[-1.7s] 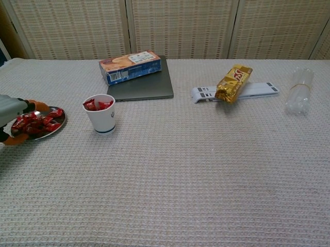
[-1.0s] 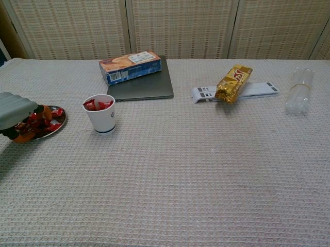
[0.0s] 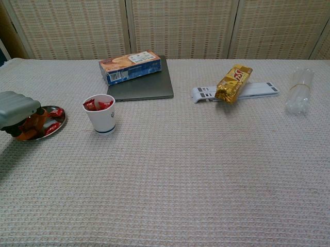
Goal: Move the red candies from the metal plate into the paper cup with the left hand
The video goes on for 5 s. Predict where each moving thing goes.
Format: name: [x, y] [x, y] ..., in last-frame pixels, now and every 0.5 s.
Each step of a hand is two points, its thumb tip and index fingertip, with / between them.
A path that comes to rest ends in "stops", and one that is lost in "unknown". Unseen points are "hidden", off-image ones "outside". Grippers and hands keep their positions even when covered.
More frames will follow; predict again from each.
red wrapped candy: [22, 125] [20, 123] [19, 122] [19, 127] [19, 128] [18, 128] [17, 123] [47, 100] [101, 97] [103, 106] [102, 106]
red wrapped candy: [27, 120] [24, 119] [22, 119] [20, 122] [19, 122] [15, 125] stops
red wrapped candy: [36, 125] [32, 122] [29, 120] [41, 112] [40, 112] stops
red wrapped candy: [31, 124] [27, 122] [25, 121] [34, 116] stops
left robot hand: [37, 131]/[39, 128] [32, 128]/[34, 125] [27, 127]/[30, 124] [22, 132]/[37, 120] [17, 132]/[26, 125] [20, 133]/[22, 129] [20, 127]/[19, 123] [53, 101]/[52, 98] [105, 96]/[106, 92] [92, 104]/[106, 90] [46, 112]/[65, 92]

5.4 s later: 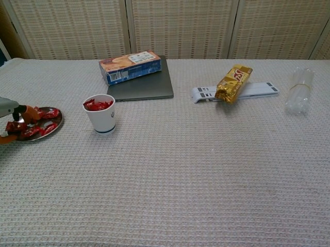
red wrapped candy: [31, 132] [29, 134] [28, 136] [26, 138] [26, 136] [42, 112] [77, 97] [98, 101] [99, 104] stops
red wrapped candy: [16, 127] [15, 131] [12, 134] [9, 137] [4, 142] [3, 148] stops
red wrapped candy: [49, 129] [49, 129] [47, 130] [44, 131] [42, 133] stops
red wrapped candy: [51, 114] [50, 114] [43, 122] [36, 127] [32, 127] stops
red wrapped candy: [38, 113] [37, 114] [35, 120] [30, 125] [20, 126] [18, 126] stops
red wrapped candy: [32, 117] [31, 118] [25, 125] [19, 131] [14, 131] stops
left robot hand: [17, 137]/[39, 119] [14, 142]/[38, 126] [13, 145]/[36, 131] [14, 146]/[32, 135] [19, 140]/[30, 133] [37, 116]/[47, 110] [72, 101]/[82, 95] [94, 104]/[107, 94] [91, 106]/[111, 90] [59, 112]/[83, 92] [11, 134]/[26, 120]

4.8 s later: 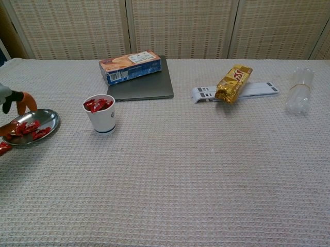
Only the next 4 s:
red wrapped candy: [3, 148] [3, 148] [2, 148] [1, 145] [4, 129] [62, 86] [95, 87] [104, 96] [105, 99]
red wrapped candy: [41, 133] [41, 133] [36, 135] [29, 138] [27, 140] stops
left robot hand: [16, 126]/[36, 111] [0, 150]/[8, 139] [0, 152]/[6, 141] [0, 147]/[4, 139] [0, 132]/[6, 124] [58, 90]/[65, 82] [92, 91]/[99, 82] [100, 96]/[110, 86] [100, 88]/[113, 73]

